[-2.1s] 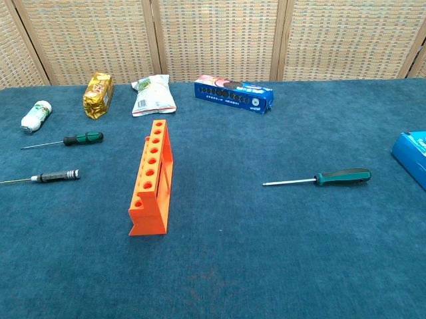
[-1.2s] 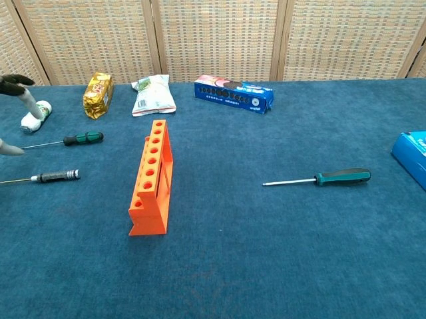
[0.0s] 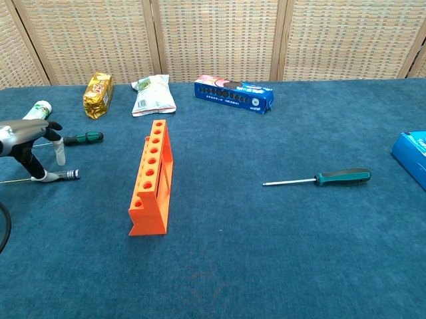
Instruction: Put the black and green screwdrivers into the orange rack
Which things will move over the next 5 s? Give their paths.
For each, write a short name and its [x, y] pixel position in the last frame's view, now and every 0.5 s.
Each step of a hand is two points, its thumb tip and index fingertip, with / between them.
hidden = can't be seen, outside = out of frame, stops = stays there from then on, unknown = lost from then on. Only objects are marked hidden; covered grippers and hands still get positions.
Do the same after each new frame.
black screwdriver with silver cap: [47, 177] [47, 177] [46, 178] [43, 169] [45, 129] [73, 89] [113, 97] [135, 117] [136, 124] [140, 140] [143, 162]
five-fingered robot hand: [57, 177]/[62, 163] [63, 179]/[67, 167] [65, 182]/[69, 172] [64, 172]/[67, 162] [62, 126]/[65, 112] [80, 76]/[84, 60] [114, 74]/[120, 59] [134, 89]/[141, 77] [135, 99]/[142, 86] [140, 115]/[145, 103] [144, 138]/[148, 126]

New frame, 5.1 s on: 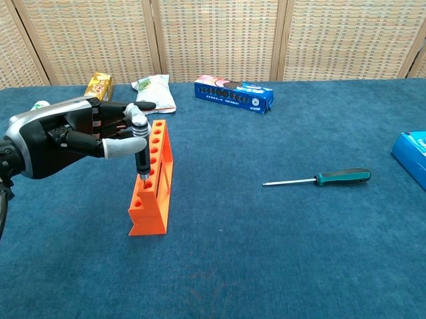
five-fingered robot hand: [144, 143]/[148, 131] [144, 152]/[148, 138] [147, 154]/[150, 142] [144, 153]/[156, 136] [136, 152]/[154, 104] [90, 94]/[133, 57] [69, 79]/[145, 75] [82, 89]/[165, 92] [100, 100]/[186, 104] [106, 78]/[166, 53] [61, 106]/[72, 75]

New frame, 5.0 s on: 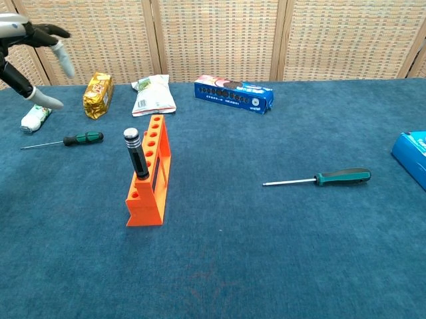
dark green and black screwdriver: [71, 141] [71, 141] [71, 141] [72, 140] [73, 141] [73, 141] [74, 138] [82, 121] [89, 86] [110, 55] [146, 54]
five-fingered robot hand: [61, 106]/[72, 75] [56, 112]/[60, 94] [70, 125]/[72, 116] [82, 136]/[84, 128] [87, 139]/[89, 130] [92, 142]/[93, 132] [93, 140]/[93, 128] [99, 120]/[100, 107] [103, 80]/[100, 64] [118, 41]/[118, 27] [150, 31]/[157, 24]

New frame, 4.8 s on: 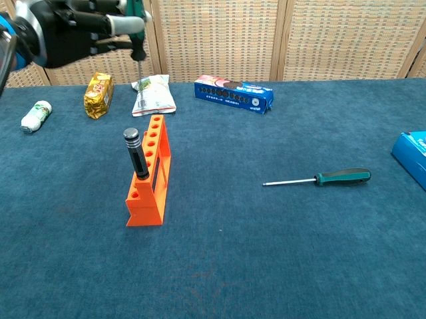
dark green and black screwdriver: [138, 48] [158, 62] [152, 62] [144, 67] [148, 78] [148, 108] [150, 124] stops
five-fingered robot hand: [142, 25]/[149, 18] [162, 41]/[168, 34] [157, 40]/[164, 34] [148, 44]/[155, 39] [152, 54]/[158, 49] [150, 88]/[157, 80] [154, 106]/[160, 98] [150, 106]/[156, 98] [137, 96]/[162, 82] [117, 56]/[140, 32] [98, 30]/[136, 21]

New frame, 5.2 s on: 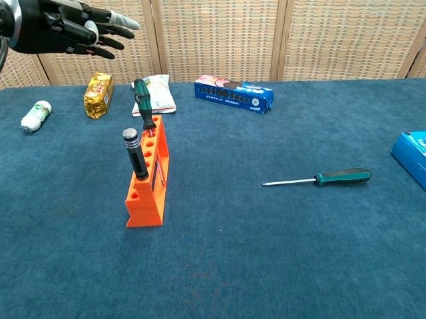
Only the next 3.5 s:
dark green and black screwdriver: [148, 123] [148, 123] [148, 123] [150, 123] [153, 125] [155, 128] stops
five-fingered robot hand: [90, 23]/[138, 27] [113, 43]/[155, 67] [123, 50]/[167, 72] [124, 57]/[168, 84] [120, 59]/[164, 89] [116, 62]/[161, 95] [102, 62]/[145, 98] [85, 61]/[125, 100]

